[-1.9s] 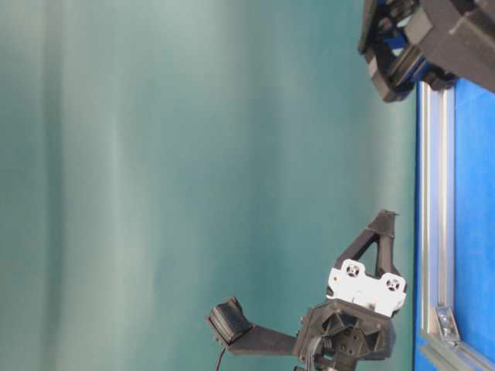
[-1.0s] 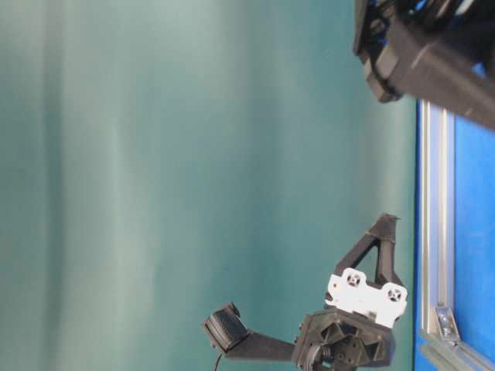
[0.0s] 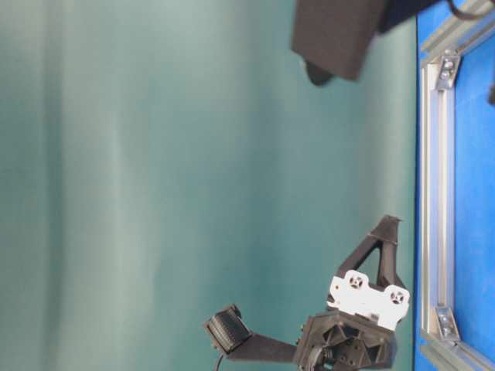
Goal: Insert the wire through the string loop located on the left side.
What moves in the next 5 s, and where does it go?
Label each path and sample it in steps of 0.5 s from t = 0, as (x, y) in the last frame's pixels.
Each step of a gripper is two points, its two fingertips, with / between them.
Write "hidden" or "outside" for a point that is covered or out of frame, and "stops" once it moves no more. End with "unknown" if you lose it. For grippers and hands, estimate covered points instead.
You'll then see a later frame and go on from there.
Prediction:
black USB wire: hidden hidden hidden hidden hidden hidden hidden hidden hidden (481, 226) (485, 263)
left gripper: (394, 217)/(391, 217) (396, 219)/(394, 219) (398, 221)/(396, 221) (398, 221)/(396, 221) (399, 221)/(396, 221) (399, 222)/(397, 222) (400, 224)/(398, 224) stops
right gripper: outside outside outside outside outside outside outside outside outside (482, 210)/(475, 216) (486, 247)/(480, 252)

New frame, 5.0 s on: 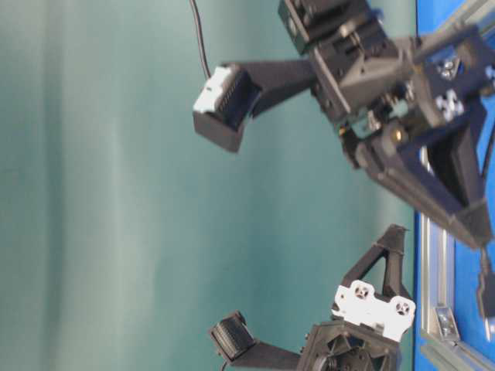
black USB wire: (484, 257) (492, 342) (493, 357) (493, 357) (493, 357) hidden hidden hidden hidden hidden hidden
left gripper: (401, 226)/(398, 226) (401, 226)/(398, 226) (401, 226)/(398, 226) (401, 226)/(398, 226) (401, 226)/(398, 226) (401, 226)/(398, 226) (400, 236)/(398, 236) (399, 264)/(396, 264) (394, 308)/(391, 308) outside outside
right gripper: (486, 241)/(479, 247) (493, 311)/(489, 317) (493, 314)/(490, 319) (493, 314)/(490, 319) (493, 314)/(490, 319) outside outside outside outside outside outside

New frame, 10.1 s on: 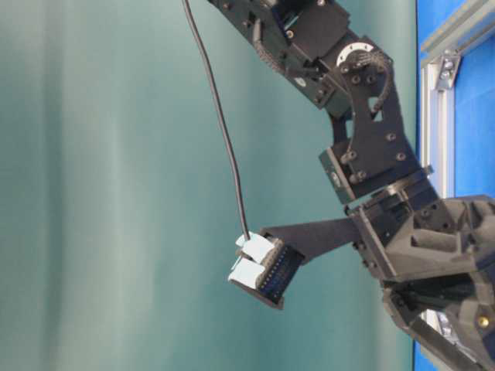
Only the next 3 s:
right gripper: outside outside outside outside (440, 364)/(397, 348) (393, 356)/(357, 334) (394, 356)/(358, 334)

